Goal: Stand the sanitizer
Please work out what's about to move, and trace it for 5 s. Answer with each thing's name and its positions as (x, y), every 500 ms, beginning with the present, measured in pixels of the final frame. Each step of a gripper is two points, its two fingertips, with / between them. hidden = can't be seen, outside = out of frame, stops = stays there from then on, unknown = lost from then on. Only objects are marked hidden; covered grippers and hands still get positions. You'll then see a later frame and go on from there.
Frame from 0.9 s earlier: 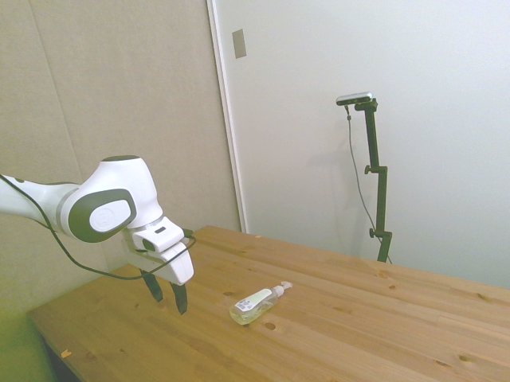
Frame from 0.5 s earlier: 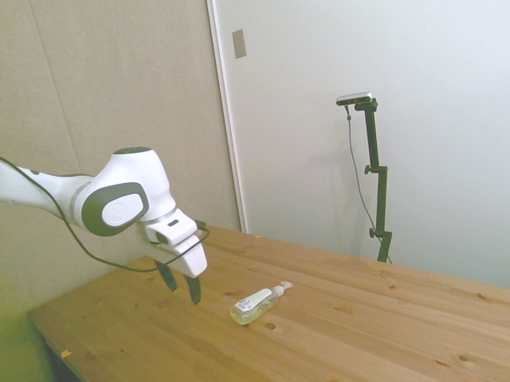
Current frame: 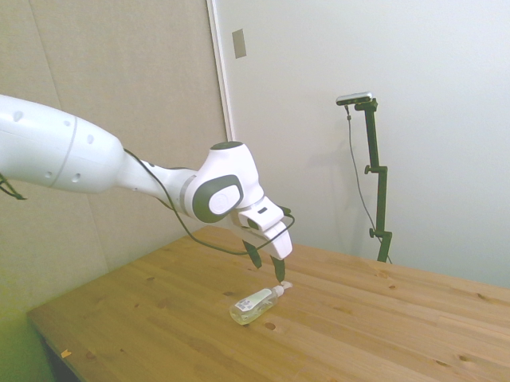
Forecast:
clear sanitizer pump bottle: (257, 305) (257, 305) (257, 305) (258, 305) (258, 303) (262, 295) (292, 275) (310, 260) (304, 279) (305, 285) (304, 285)
gripper: (278, 278)/(258, 265) (292, 286)/(273, 274) (296, 294)/(277, 282) (294, 295)/(281, 286) (292, 292)/(288, 289) (291, 276)/(290, 276) (312, 244)/(312, 244) (314, 221)/(314, 221) (303, 248)/(303, 248) (303, 250)/(303, 249) (304, 258)/(301, 250)

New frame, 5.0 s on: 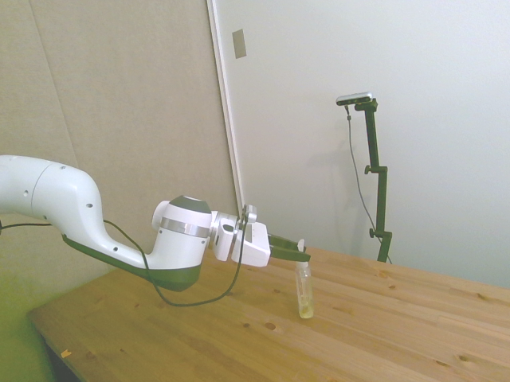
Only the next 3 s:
gripper: (304, 256)/(302, 250) (299, 271)/(291, 259) (279, 277)/(268, 265) (253, 280)/(236, 270) (241, 283)/(216, 274) (228, 287)/(200, 278) (228, 293)/(198, 286)

